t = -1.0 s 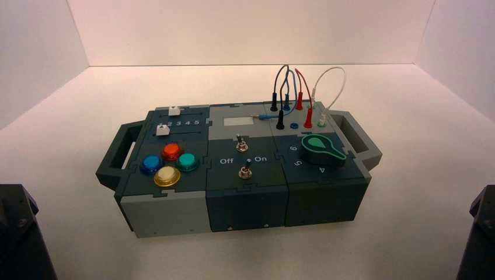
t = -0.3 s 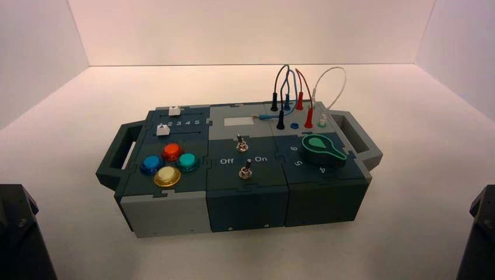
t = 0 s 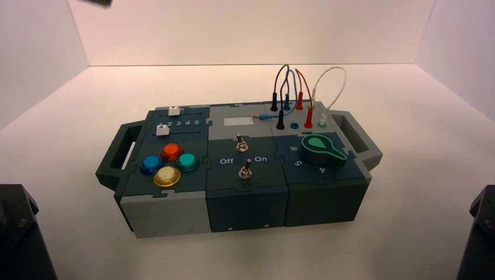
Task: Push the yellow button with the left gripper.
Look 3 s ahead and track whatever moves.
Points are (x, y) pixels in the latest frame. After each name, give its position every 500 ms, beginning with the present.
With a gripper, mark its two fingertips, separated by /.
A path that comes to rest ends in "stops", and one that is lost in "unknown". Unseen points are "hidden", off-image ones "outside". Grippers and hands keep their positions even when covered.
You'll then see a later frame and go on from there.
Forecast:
robot's left gripper: outside (96, 23)/(96, 23) (148, 111)/(148, 111) (161, 139)/(161, 139) (159, 163)/(159, 163) (161, 175)/(161, 175) (169, 184)/(169, 184)
robot's right gripper: outside (356, 13)/(356, 13) (341, 29)/(341, 29) (340, 26)/(340, 26) stops

